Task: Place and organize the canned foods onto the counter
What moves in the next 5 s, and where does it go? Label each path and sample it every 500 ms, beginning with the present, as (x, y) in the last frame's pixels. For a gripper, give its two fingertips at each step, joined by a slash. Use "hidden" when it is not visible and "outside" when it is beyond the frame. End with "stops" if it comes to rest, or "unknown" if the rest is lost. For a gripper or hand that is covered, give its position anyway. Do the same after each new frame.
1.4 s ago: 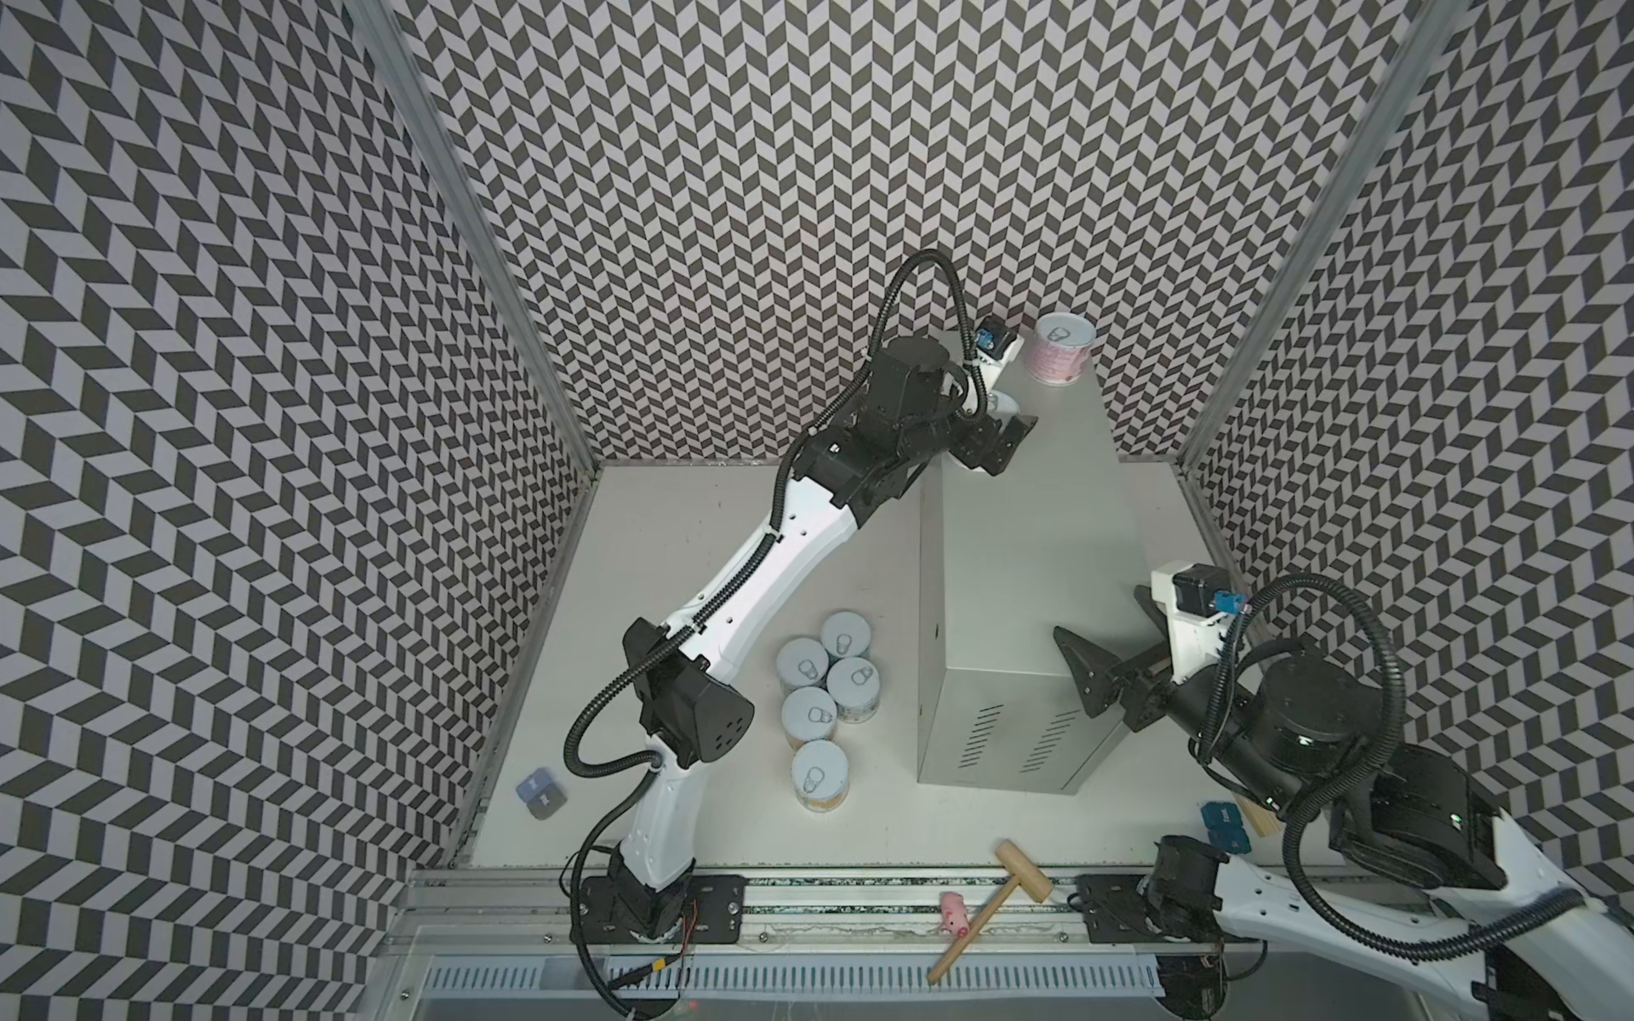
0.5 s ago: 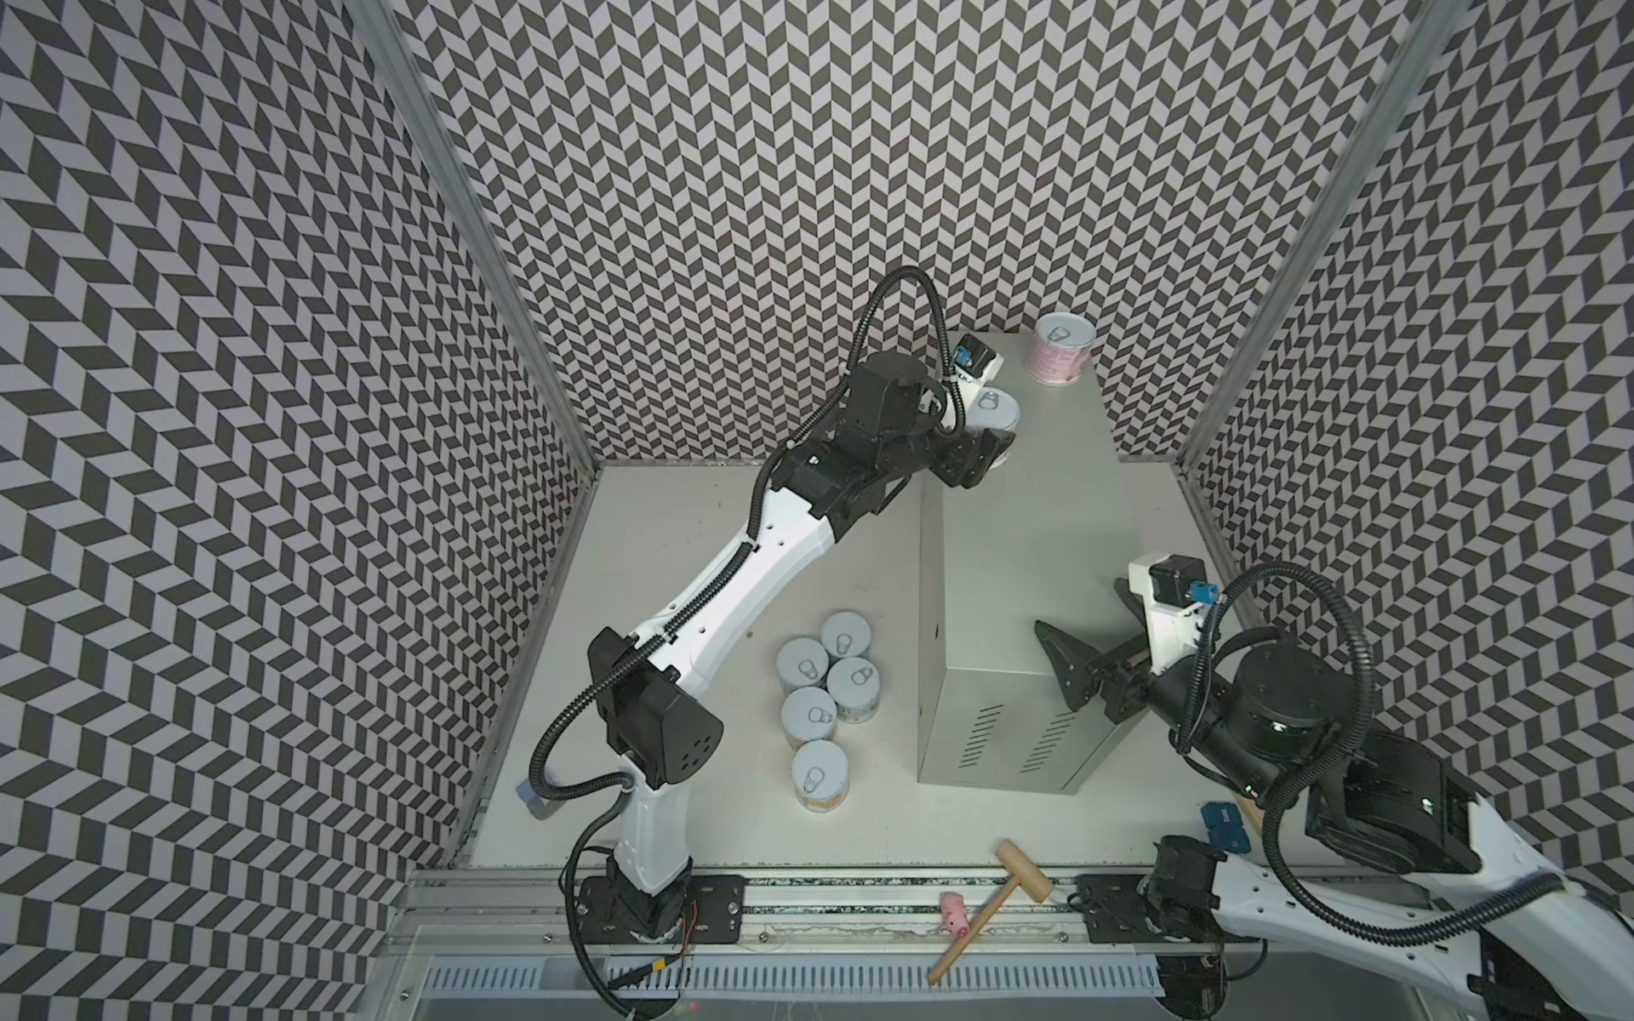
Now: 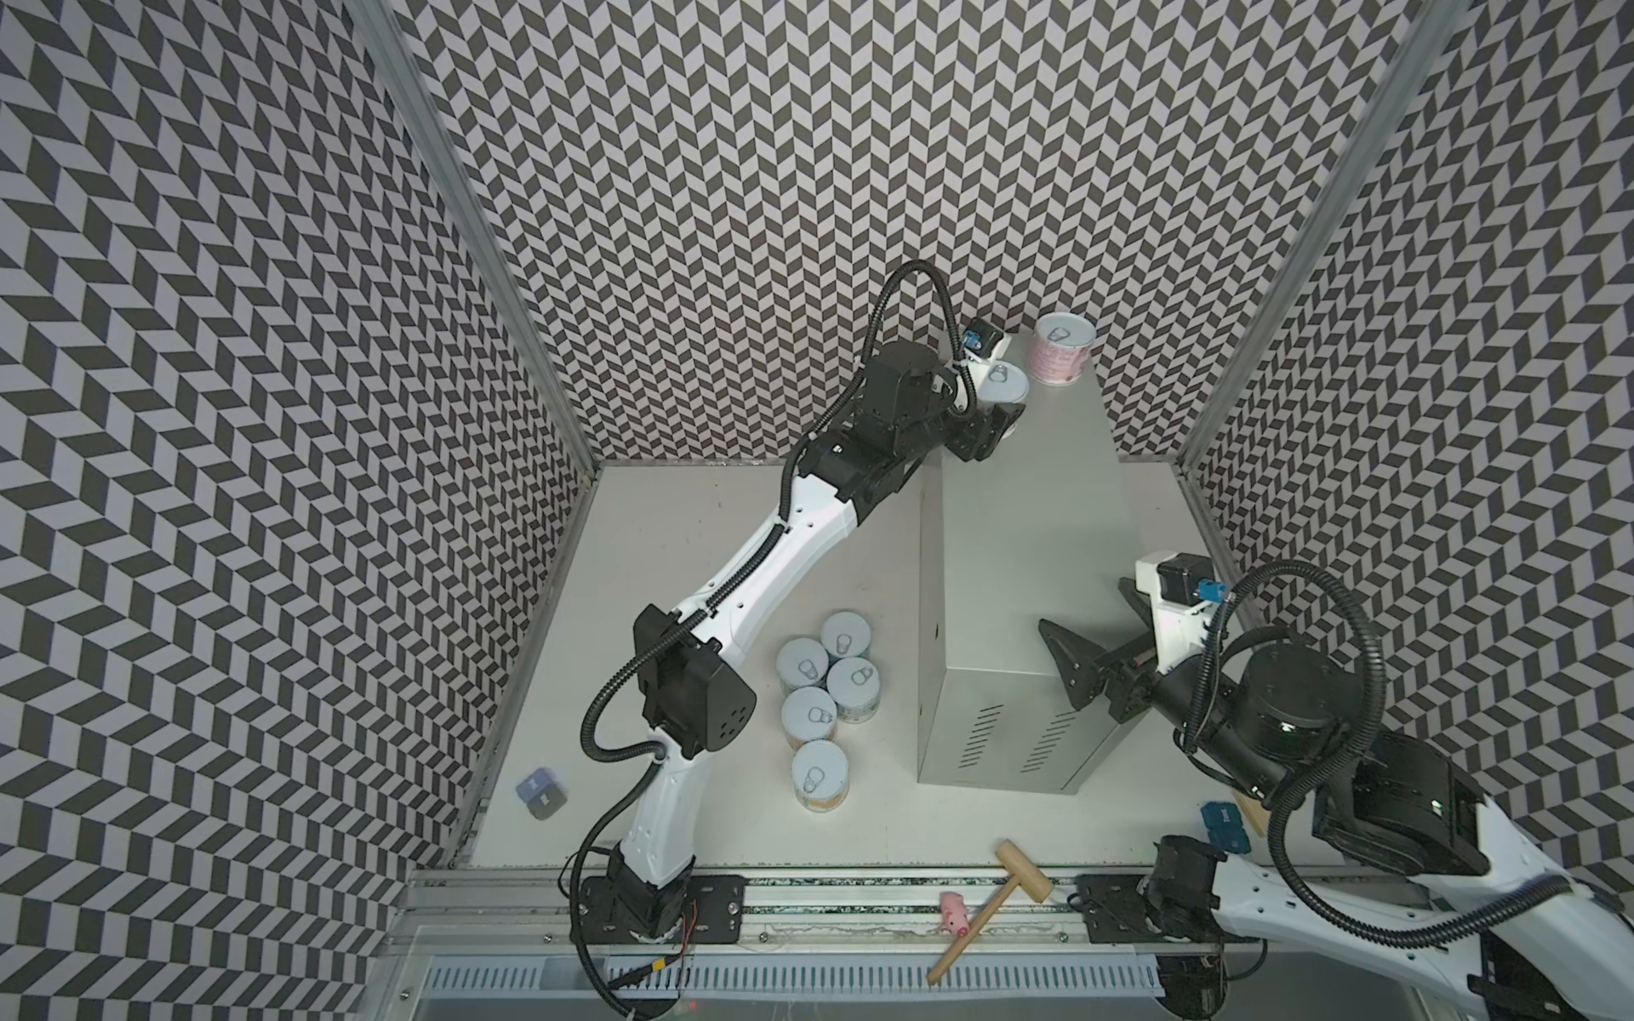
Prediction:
pink can: (998, 398) (994, 391) (991, 383) (988, 378) (988, 378) (988, 378) (981, 375) (985, 363) stops
robot's left gripper: (973, 373)/(1015, 404) (962, 346)/(1006, 378) (969, 345)/(1022, 390) (829, 269)/(908, 312) (744, 476)/(820, 502) (738, 528)/(811, 557) (746, 529)/(816, 557) stops
robot's right gripper: (1042, 621)/(1114, 583) (1044, 619)/(1116, 584) (1010, 586)/(1091, 562) (1003, 489)/(1086, 474) (957, 380)/(1032, 367) (966, 383)/(1031, 375) (961, 392)/(1010, 386) (969, 377)/(1015, 374) (957, 372)/(1011, 368) (1030, 321)/(1102, 321) (1062, 304)/(1120, 313)

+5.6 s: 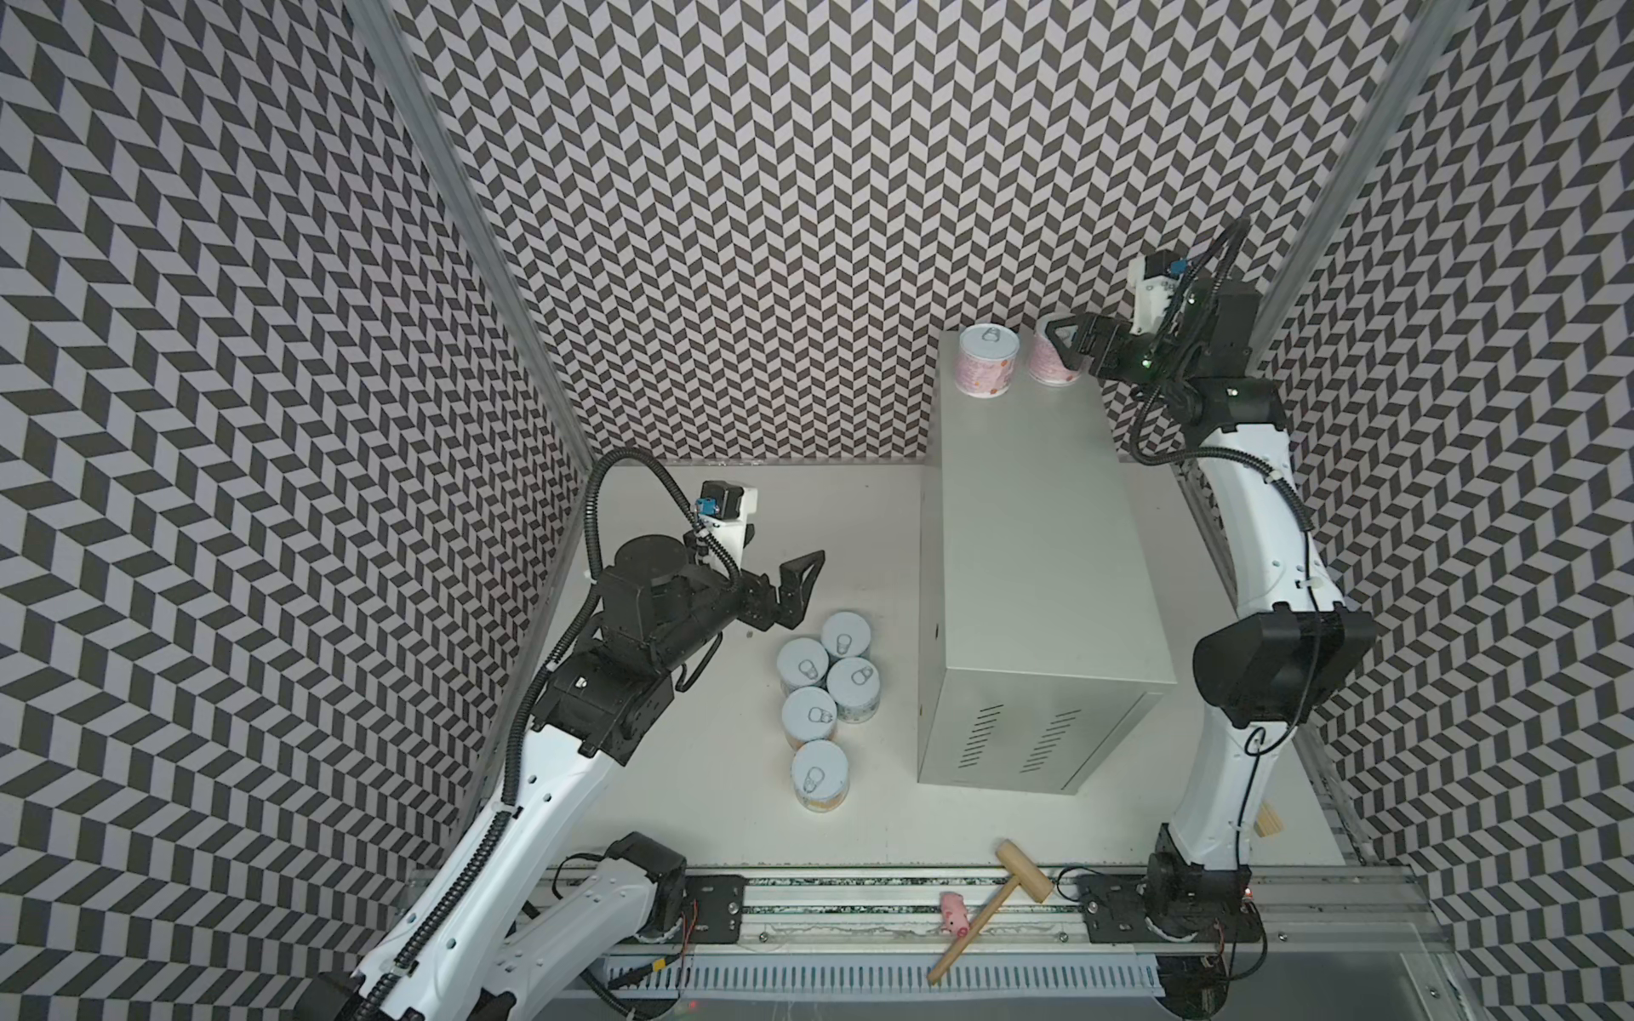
robot's right gripper: (1049, 325)/(1095, 331) (1026, 335)/(1081, 334) (1025, 343)/(1075, 339) (1036, 358)/(1082, 353) (1033, 361)/(1079, 355) (1019, 347)/(1081, 337) (1093, 333)/(1159, 337) (1092, 402)/(1155, 409) (1080, 406)/(1140, 412) stops

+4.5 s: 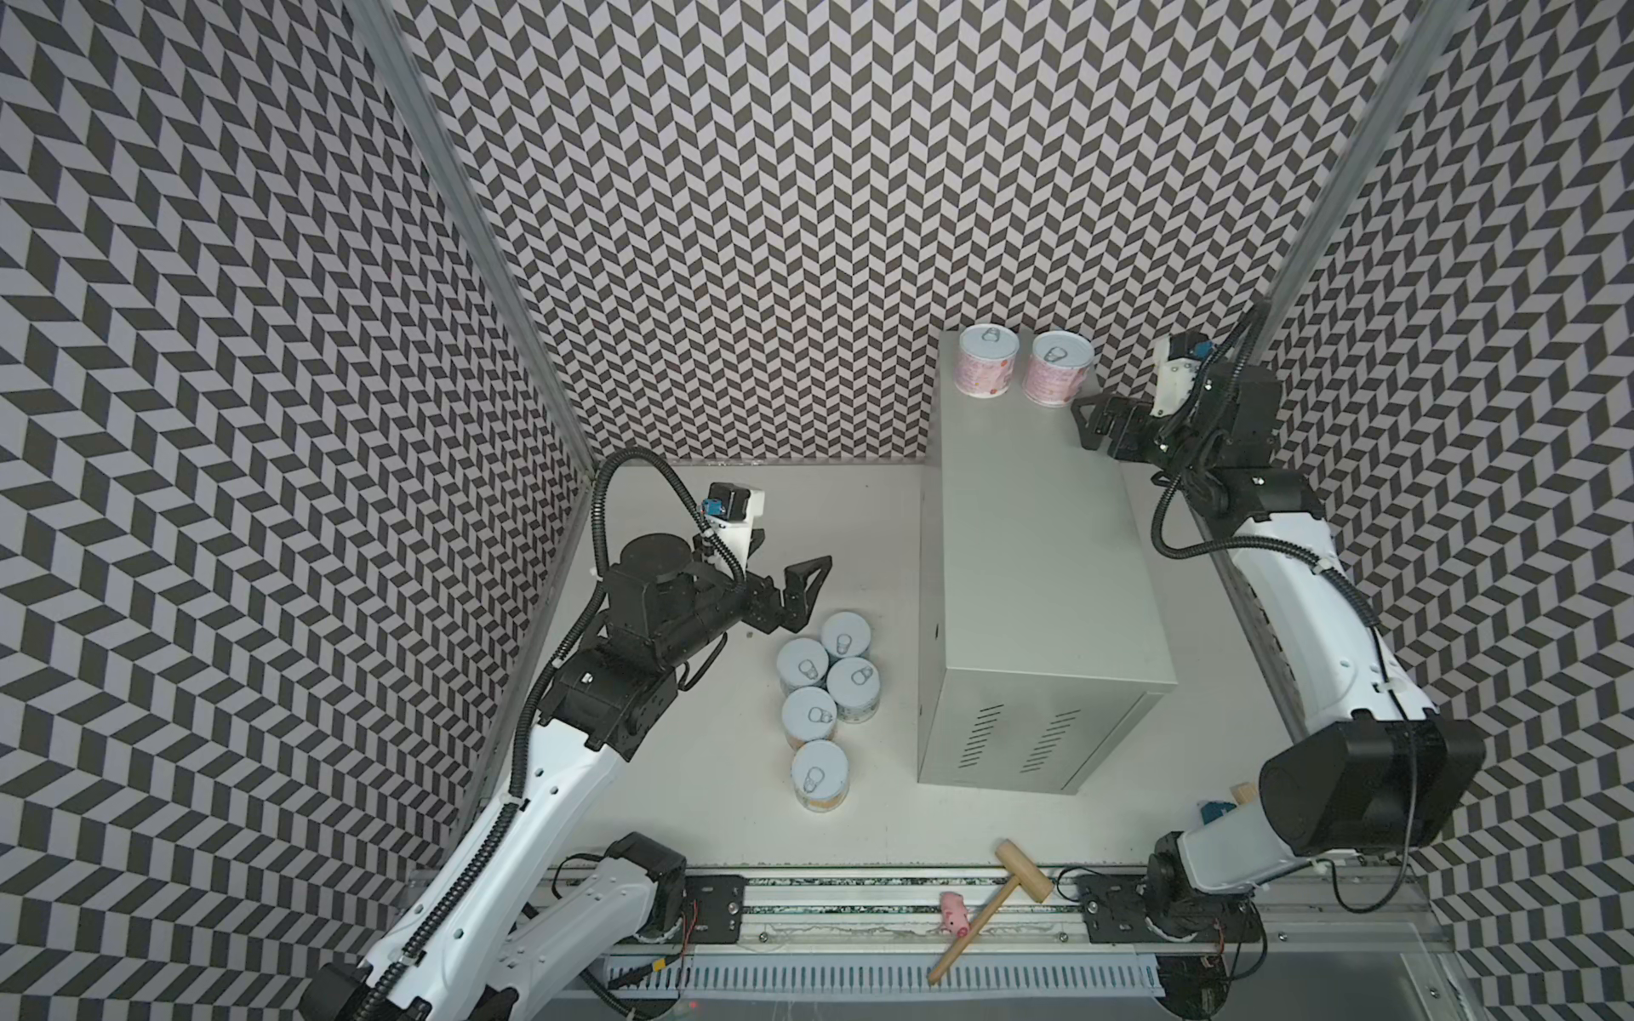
robot's left gripper: (766, 534)/(830, 561) (765, 534)/(829, 560) (764, 534)/(828, 559) (763, 533)/(827, 559) (764, 534)/(828, 559) (780, 566)/(845, 587) (764, 633)/(831, 637) (778, 726)/(845, 733) (783, 793)/(854, 803) (781, 788)/(850, 794) (793, 782)/(844, 787)
robot's right gripper: (1074, 403)/(1133, 409) (1069, 405)/(1128, 409) (1066, 401)/(1124, 405) (1062, 397)/(1120, 401) (1057, 405)/(1115, 409) (984, 470)/(1052, 449) (920, 599)/(977, 539) (890, 713)/(936, 627) (896, 716)/(943, 631) (925, 721)/(970, 636) (927, 715)/(975, 632)

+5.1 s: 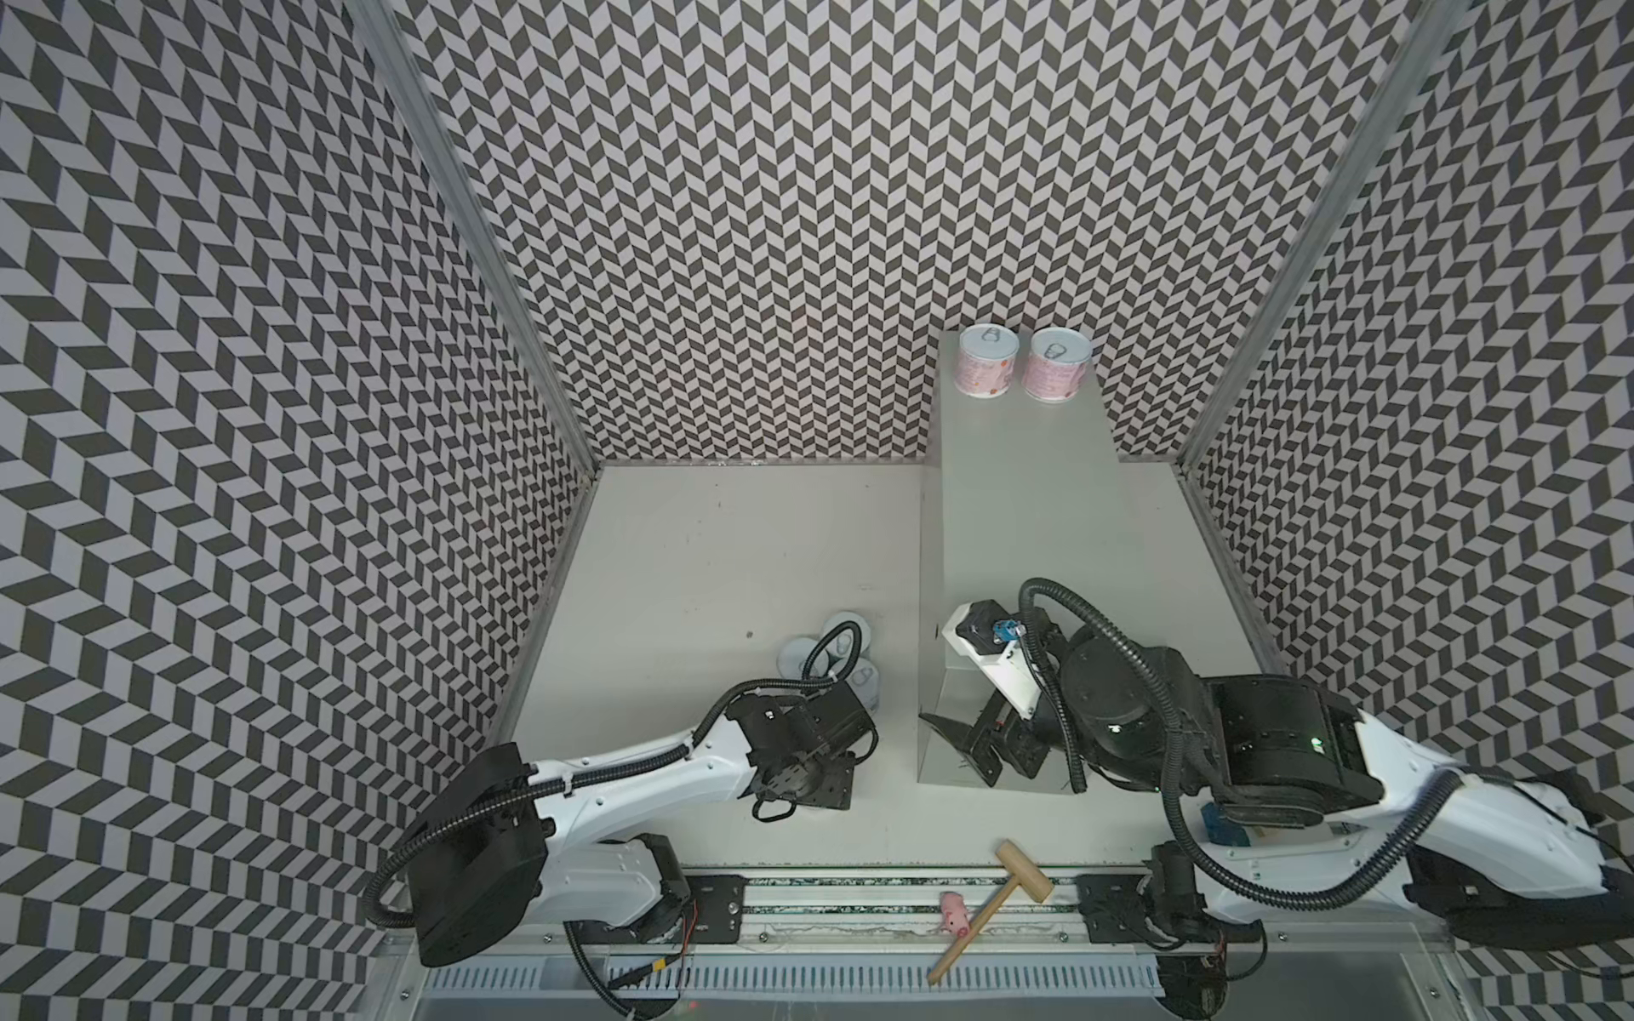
yellow can: hidden hidden hidden hidden hidden (877, 609) (880, 610) (885, 607) (902, 592) (959, 546) (1053, 467)
robot's left gripper: (791, 781)/(842, 787) (803, 729)/(856, 736) (801, 649)/(856, 663) (820, 605)/(870, 635) (852, 608)/(894, 651) (858, 606)/(899, 651) (863, 609)/(903, 653) (867, 604)/(908, 647) (876, 574)/(931, 638) (819, 509)/(884, 566) (819, 524)/(889, 569)
robot's right gripper: (926, 712)/(975, 631) (915, 710)/(964, 627) (945, 652)/(1011, 583) (925, 680)/(981, 597) (883, 679)/(936, 591) (857, 665)/(913, 582) (859, 650)/(918, 568) (857, 639)/(897, 580) (872, 625)/(919, 570) (937, 551)/(990, 510) (1031, 462)/(1088, 439)

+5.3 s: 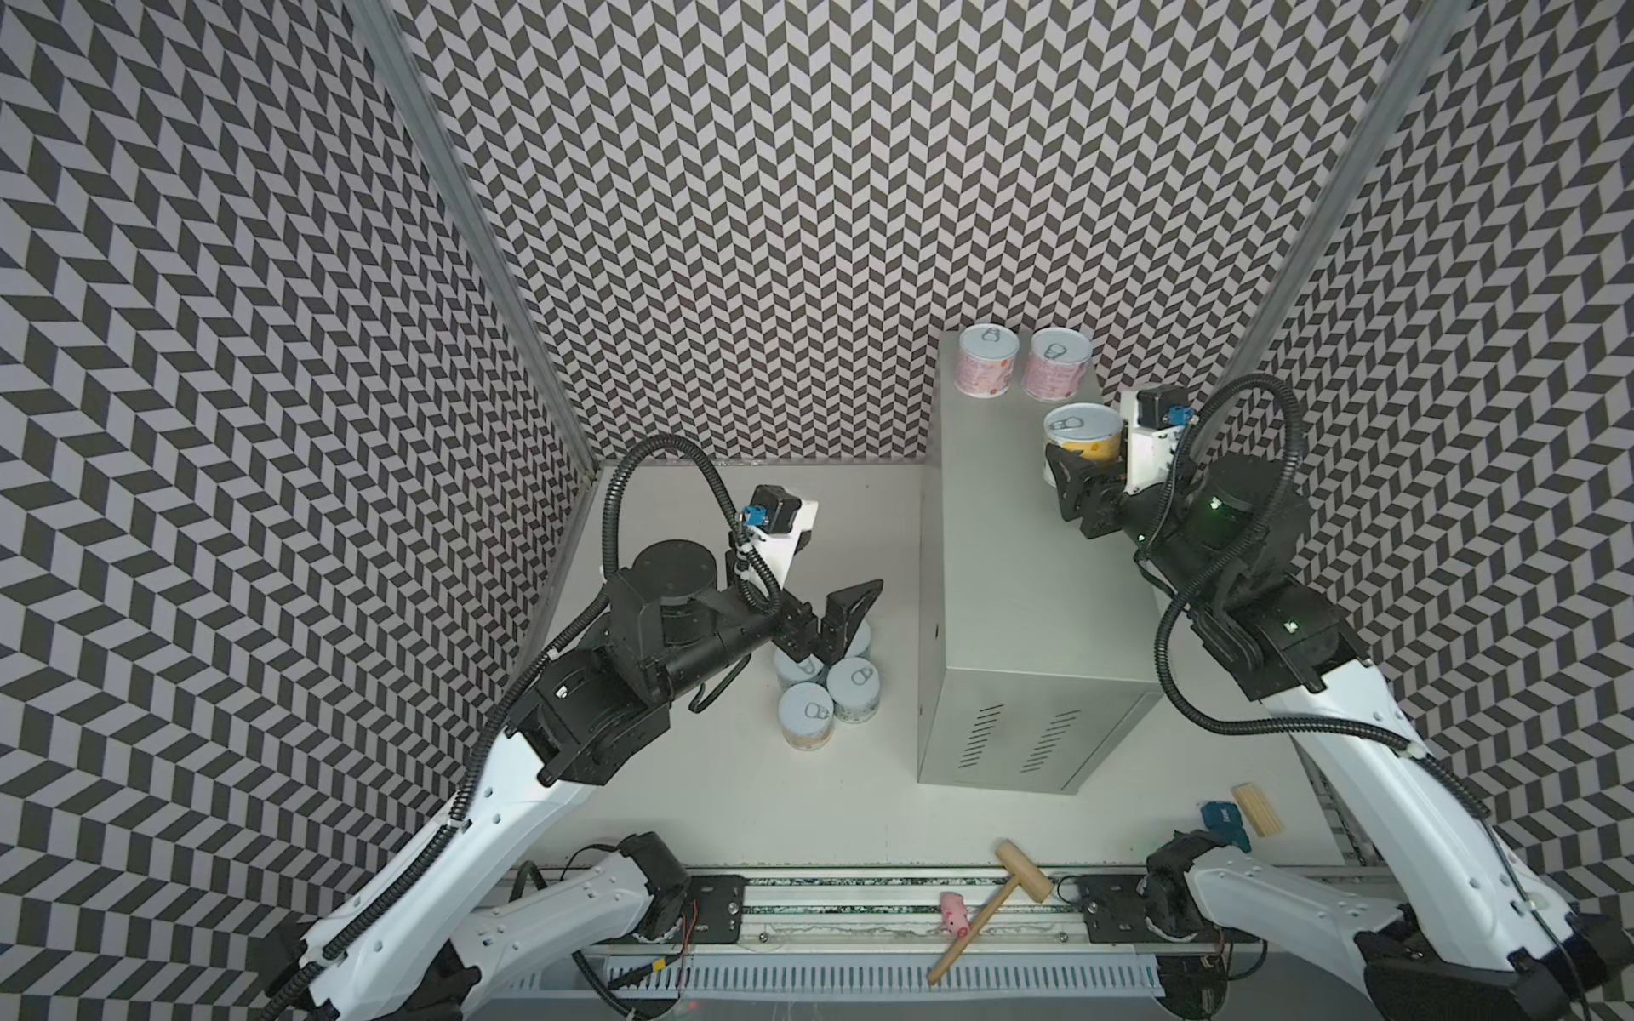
robot's left gripper: (812, 535)/(881, 584) (830, 550)/(894, 599) stops
robot's right gripper: (1051, 446)/(1106, 430) (1050, 444)/(1101, 430) (1052, 432)/(1112, 415) (1061, 430)/(1119, 414) (1062, 427)/(1116, 412) (1056, 407)/(1107, 393) (1048, 407)/(1112, 389) (1056, 432)/(1127, 412) (1053, 433)/(1120, 414) stops

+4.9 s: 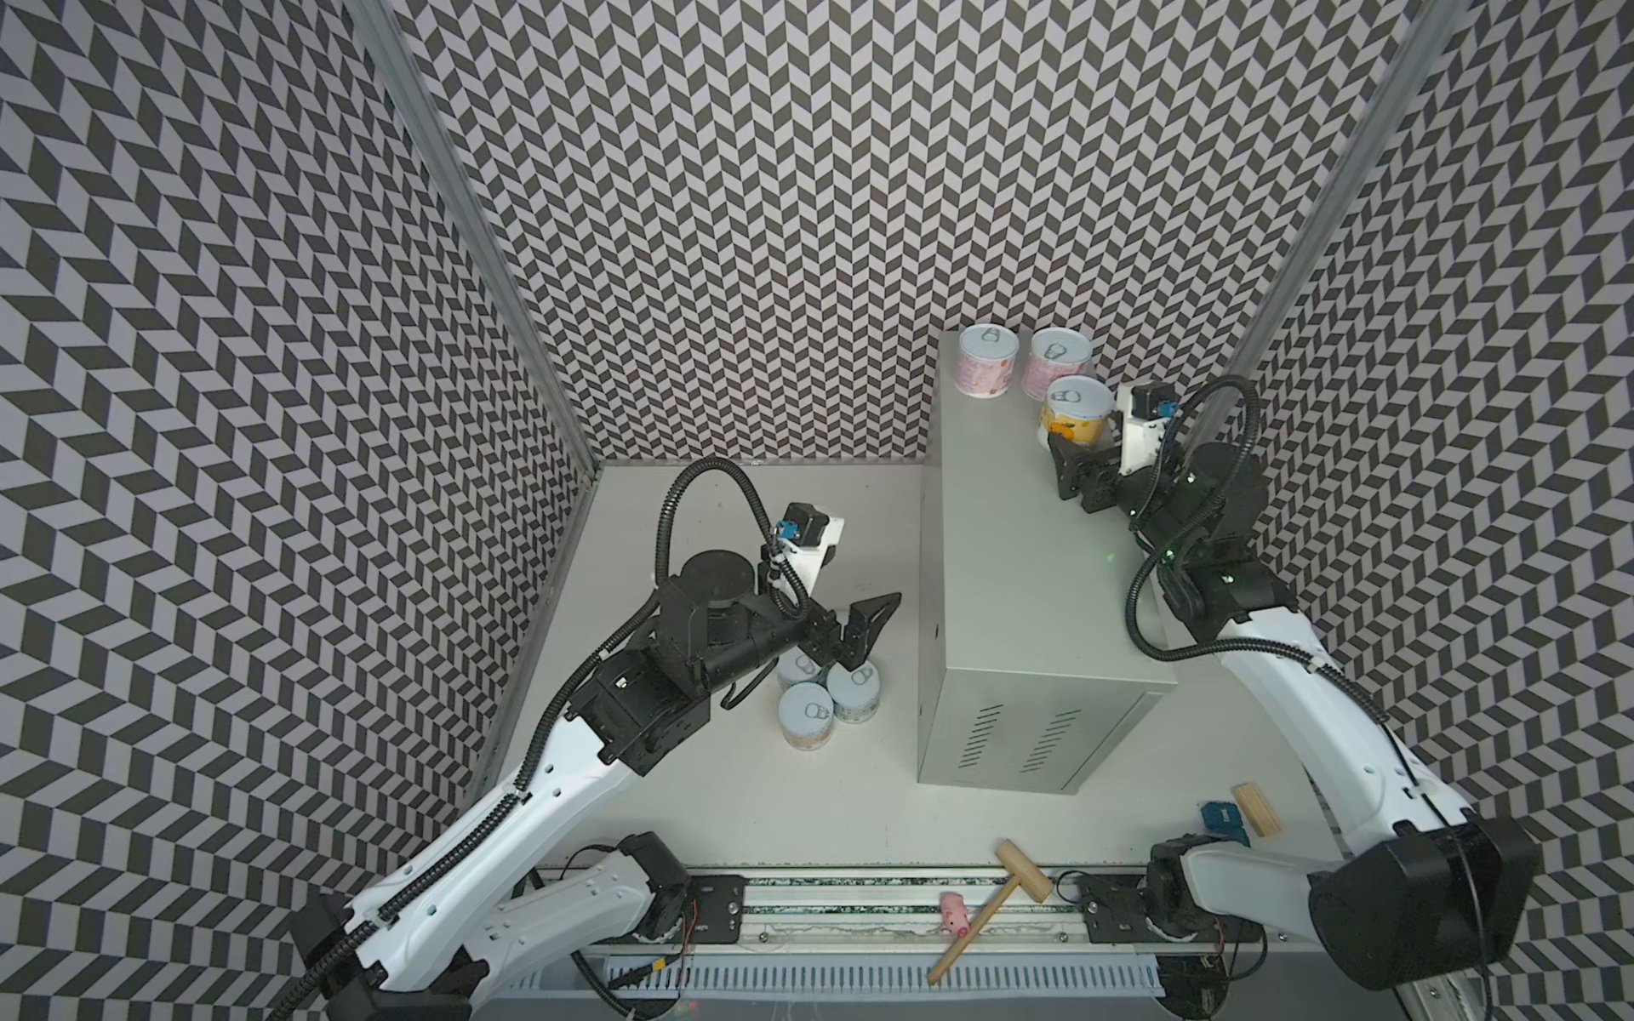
robot's left gripper: (838, 552)/(900, 599) (844, 555)/(906, 600) (848, 557)/(909, 601) (847, 555)/(909, 601) (886, 549)/(946, 616) (890, 553)/(948, 622) (891, 554)/(949, 624) (889, 554)/(948, 622) (891, 553)/(950, 619) (884, 559)/(944, 624) (880, 560)/(940, 625)
robot's right gripper: (1052, 433)/(1112, 413) (1055, 431)/(1126, 409) (1160, 349)/(1241, 340) (1138, 388)/(1205, 390) (1120, 409)/(1182, 409) (1103, 420)/(1162, 417) (1098, 423)/(1157, 419) (1097, 423)/(1158, 420) (1120, 390)/(1185, 387) (1078, 381)/(1144, 380) (1094, 387)/(1166, 390)

